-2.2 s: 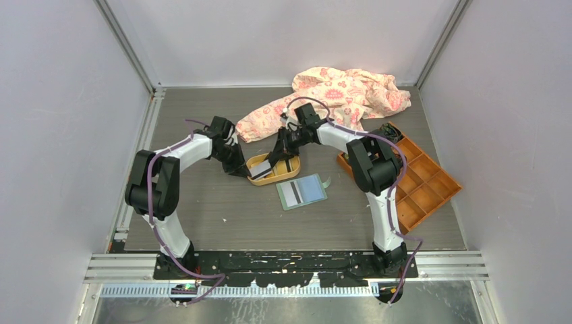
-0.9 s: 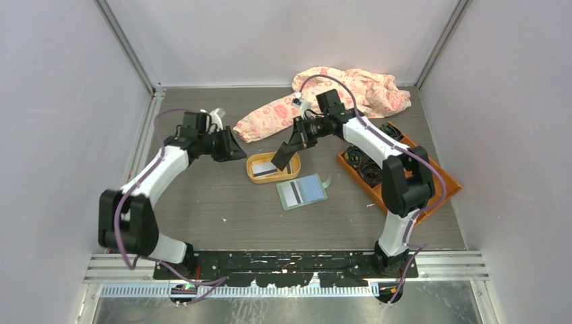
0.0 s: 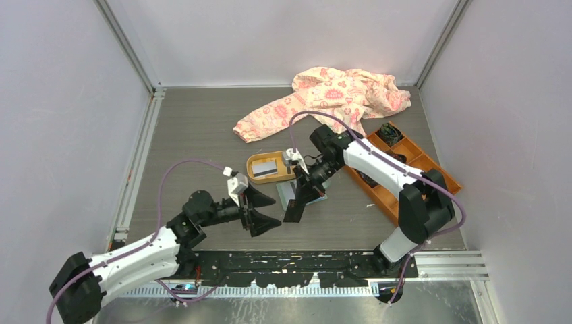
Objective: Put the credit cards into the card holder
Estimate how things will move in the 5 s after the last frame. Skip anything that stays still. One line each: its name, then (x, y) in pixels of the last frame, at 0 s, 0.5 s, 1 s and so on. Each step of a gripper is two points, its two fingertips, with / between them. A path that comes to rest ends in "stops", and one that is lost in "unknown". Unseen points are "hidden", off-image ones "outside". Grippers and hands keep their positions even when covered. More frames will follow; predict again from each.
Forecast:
black credit card: (294, 211) (296, 221) (297, 222) (296, 223) (292, 219) (285, 210) (277, 205) (278, 206) (278, 206) (277, 206) (269, 201)
robot's left gripper: (275, 201)/(281, 220) (277, 212)/(284, 226) (284, 214)/(291, 230) (294, 221)/(296, 224) (295, 222)/(296, 222) (284, 209)/(284, 210) (276, 204)/(276, 204) (276, 203)/(277, 205) (272, 207)/(274, 210) (279, 211)/(280, 212) (269, 201)/(270, 202)
robot's right gripper: (295, 206)/(295, 206) (296, 217)/(296, 217) (296, 218)/(296, 218) (295, 219)/(295, 219) (297, 223)/(292, 215) (293, 220)/(288, 208) (286, 213)/(283, 206) (282, 208)/(282, 208) (283, 208)/(283, 208) (286, 212)/(286, 212) (297, 196)/(297, 191)

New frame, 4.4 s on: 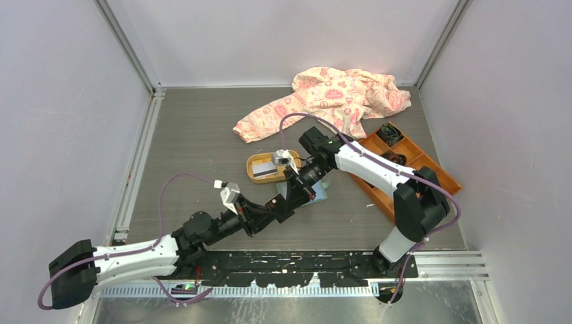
black credit card: (280, 208) (271, 202) (264, 199) (264, 203) (269, 208) (272, 208) (274, 209) (277, 211) (285, 209) (289, 206) (290, 206)
green and blue card holder: (301, 192) (301, 192) (301, 192) (301, 192) (301, 192) (300, 195) (299, 199) (298, 205) stops
robot's left gripper: (278, 210)/(279, 212) (275, 206)/(275, 206) (263, 202)/(263, 202) (262, 206)/(263, 206) (269, 212)/(270, 212) (272, 209)/(272, 209) (273, 211)/(274, 211) (275, 214)/(275, 214) (287, 211)/(287, 211) (287, 209)/(287, 208) (288, 207)/(288, 207)
robot's right gripper: (285, 211)/(285, 211) (291, 208)/(289, 200) (293, 190)/(293, 190) (288, 163)/(288, 163) (305, 167)/(313, 158) (299, 186)/(306, 175) (299, 202)/(301, 193) (319, 207)/(314, 182) (324, 207)/(317, 187) stops

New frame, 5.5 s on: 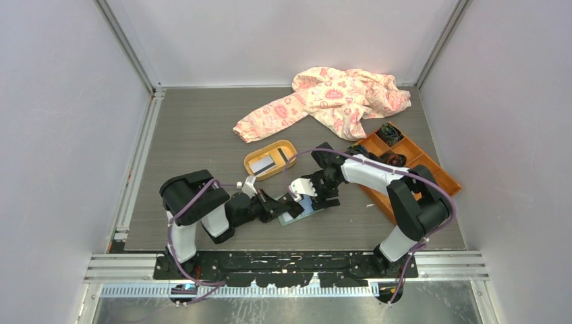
robot's right gripper: (324, 207)/(316, 190) (324, 207)/(317, 190) (324, 207)/(317, 191) (324, 207)/(317, 192) (324, 207)/(317, 192) (324, 207)/(317, 192) (324, 207)/(317, 192) (324, 207)/(317, 190) (311, 204)/(306, 192) (290, 217)/(290, 217) (290, 210)/(290, 210)

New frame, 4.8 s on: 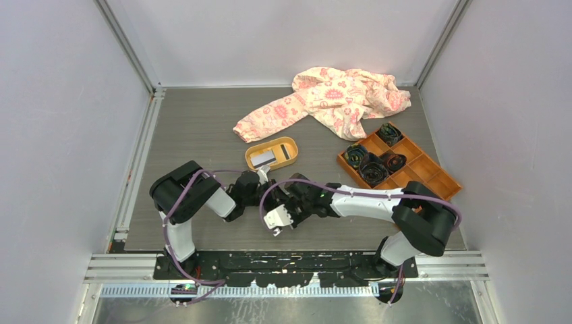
robot's left gripper: (296, 206)/(297, 204) (296, 204)/(297, 202) (296, 204)/(298, 202) (287, 194)/(289, 193) (264, 200)/(272, 199) (271, 211)/(277, 209) (272, 216)/(279, 214) (272, 215)/(280, 213) (275, 213)/(283, 211) (278, 207)/(286, 205) (277, 206)/(284, 205)
robot's right gripper: (289, 211)/(289, 211) (296, 207)/(296, 207) (303, 200)/(303, 199) (303, 184)/(303, 179) (304, 189)/(307, 185) (307, 192)/(311, 188) (306, 192)/(311, 189) (303, 192)/(306, 190) (307, 192)/(311, 189) (305, 194)/(308, 193) (303, 194)/(307, 193)

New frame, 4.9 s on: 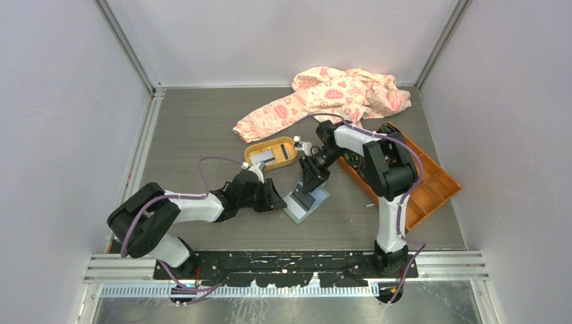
robot's left gripper: (278, 206)/(286, 204) (274, 205)/(282, 203) (278, 208)/(285, 207) (279, 208)/(285, 207) (276, 202)/(283, 201) (249, 189)/(265, 189) (233, 168)/(249, 165) (242, 167)/(252, 162) (250, 166)/(255, 163) stops
robot's right gripper: (304, 193)/(307, 192) (301, 195)/(306, 194) (300, 197)/(305, 195) (301, 195)/(305, 194) (311, 185)/(315, 180) (308, 172)/(321, 153) (269, 147)/(280, 140) (265, 151)/(276, 148) (264, 156)/(274, 154) (262, 155)/(268, 156) (260, 158)/(263, 159)

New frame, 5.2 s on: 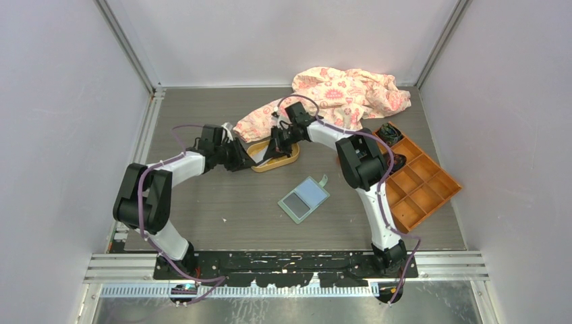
silver card with black stripe: (261, 156) (269, 134) (268, 134) (269, 156) (276, 165) (282, 173) (282, 185) (280, 183) (277, 172) (277, 173) (279, 176)
robot's left gripper: (251, 166)/(255, 163) (244, 159)/(250, 156) (244, 164)/(250, 165) (265, 170)/(269, 180) (270, 168)/(270, 169) (277, 170)/(277, 170) (279, 184)/(279, 185) (281, 185)/(281, 185) (269, 181)/(275, 191) (271, 167)/(271, 168) (277, 173)/(277, 173)
robot's right gripper: (265, 159)/(265, 160) (270, 137)/(270, 137) (270, 137)/(270, 137) (275, 160)/(275, 160) (279, 172)/(279, 172) (289, 183)/(285, 166) (291, 188)/(288, 173) (287, 188)/(286, 185) (284, 175)/(284, 175) (276, 173)/(276, 173) (280, 179)/(279, 177)

